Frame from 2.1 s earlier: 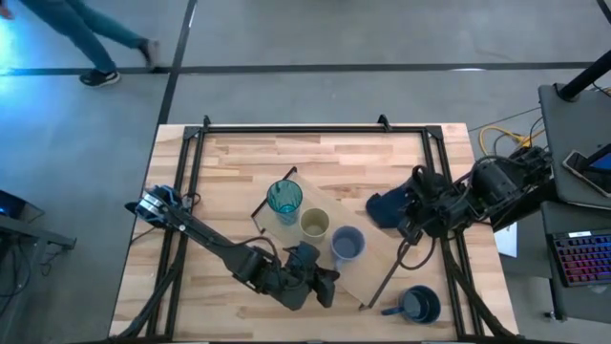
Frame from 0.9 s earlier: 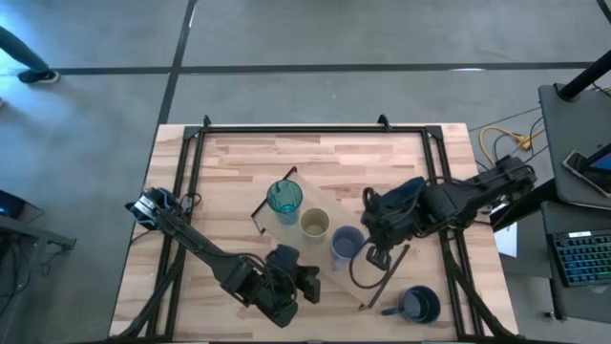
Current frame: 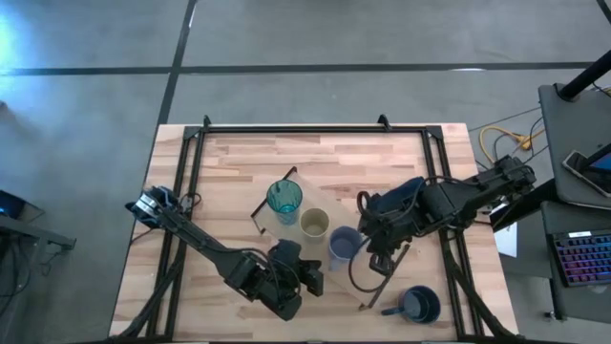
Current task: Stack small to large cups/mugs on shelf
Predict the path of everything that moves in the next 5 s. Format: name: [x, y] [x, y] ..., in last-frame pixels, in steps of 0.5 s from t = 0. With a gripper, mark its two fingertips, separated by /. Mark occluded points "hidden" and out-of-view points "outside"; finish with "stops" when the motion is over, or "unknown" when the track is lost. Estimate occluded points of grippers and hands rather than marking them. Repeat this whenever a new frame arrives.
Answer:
robot's left gripper: [320, 262]/[320, 262] [315, 263]/[315, 263] [286, 290]/[286, 290] [277, 296]/[277, 296] [277, 298]/[277, 298] [278, 299]/[278, 299] [279, 298]/[279, 298] [279, 297]/[279, 297] stops
robot's right gripper: [367, 250]/[367, 250] [407, 232]/[408, 231] [425, 264]/[433, 259] [439, 296]/[447, 292] [435, 305]/[444, 302] [428, 300]/[436, 297] [427, 302]/[435, 298] [438, 288]/[445, 284] [435, 288]/[441, 284] [439, 288]/[442, 286] [440, 290]/[441, 290]

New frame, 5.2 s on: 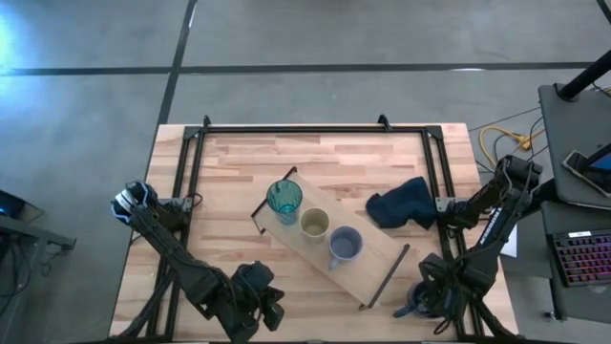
dark blue mug: [423, 300] [417, 298] [411, 295] [404, 291] [388, 280] [380, 277] [373, 275] [371, 273] [372, 271] [369, 267] [367, 264]
lavender mug: [345, 246] [345, 246] [345, 246] [345, 246] [345, 246] [344, 245] [343, 244] [344, 243] [345, 243] [340, 238] [337, 235]
robot's right gripper: [439, 290]/[440, 289] [442, 288]/[442, 287] [439, 284]/[440, 283] [412, 267]/[413, 266] [396, 255]/[396, 254] [384, 251]/[384, 250] [382, 249]/[382, 248] [380, 251]/[380, 250] [383, 249]/[383, 248] [375, 242]/[376, 241] [377, 245]/[378, 244]

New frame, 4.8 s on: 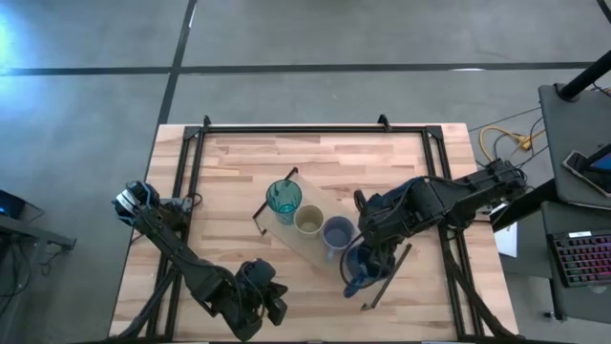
robot's left gripper: [287, 289]/[287, 289] [286, 289]/[286, 289] [286, 289]/[286, 289] [286, 289]/[286, 289] [300, 271]/[300, 271] [312, 251]/[312, 251] stops
robot's right gripper: [376, 243]/[376, 243] [379, 244]/[379, 244] [379, 246]/[380, 242] [375, 239]/[377, 235] [368, 224]/[369, 223] [358, 204]/[358, 204] [345, 210]/[345, 210] [345, 219]/[345, 219] [351, 223]/[351, 223] [344, 216]/[344, 216] [339, 218]/[339, 217]

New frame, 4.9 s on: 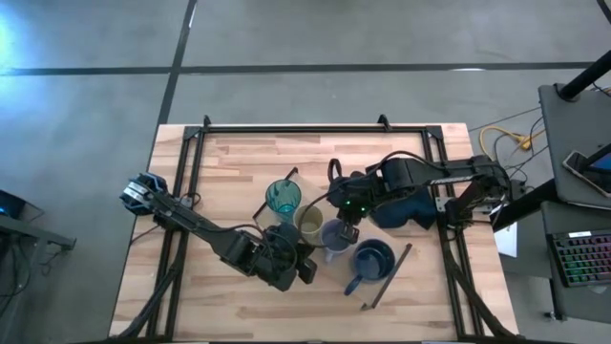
robot's left gripper: [313, 247]/[313, 247] [314, 247]/[314, 247] [316, 246]/[316, 246] [320, 245]/[320, 245] [320, 244]/[320, 244] [319, 244]/[319, 244] [319, 251]/[319, 251] [301, 264]/[301, 264] [290, 253]/[290, 253] [278, 226]/[278, 226] [279, 218]/[279, 218]
robot's right gripper: [338, 216]/[338, 216] [347, 220]/[347, 220] [340, 211]/[340, 211] [338, 218]/[339, 218] [340, 223]/[340, 223] [341, 222]/[341, 222] [346, 212]/[346, 212] [350, 199]/[350, 199] [365, 194]/[365, 194] [365, 184]/[365, 184] [322, 183]/[322, 183]

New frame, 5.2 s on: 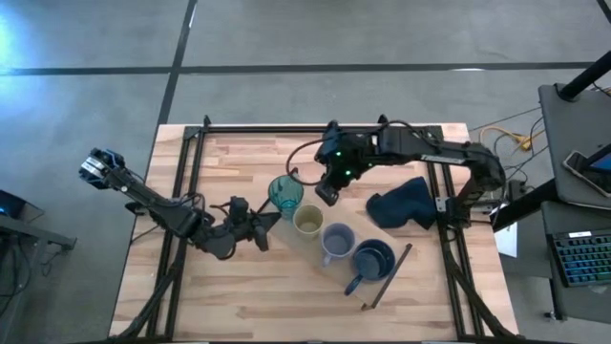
dark blue mug: [371, 262] [373, 263] [380, 264] [389, 267] stops
lavender mug: [337, 242] [339, 242] [346, 245] [353, 247] stops
cream cup: [308, 222] [310, 222] [317, 224] [325, 226] stops
teal glass tumbler: [286, 196] [288, 197] [293, 199] [298, 202] stops
wooden shelf with black legs: [331, 239] [333, 240] [339, 241] [346, 243] stops
robot's left gripper: [280, 215]/[280, 215] [289, 222]/[289, 222] [304, 227]/[304, 227] [304, 226]/[304, 226] [295, 229]/[295, 229] [260, 232]/[260, 232] [211, 225]/[211, 225] [207, 217]/[207, 217] [225, 202]/[225, 202] [240, 214]/[240, 214] [244, 220]/[244, 220]
robot's right gripper: [317, 188]/[317, 188] [316, 189]/[316, 189] [316, 198]/[316, 198] [329, 195]/[329, 195] [334, 185]/[334, 185] [380, 180]/[380, 180] [397, 200]/[397, 200] [412, 182]/[412, 182] [436, 176]/[436, 176] [411, 190]/[411, 190] [390, 199]/[390, 199]

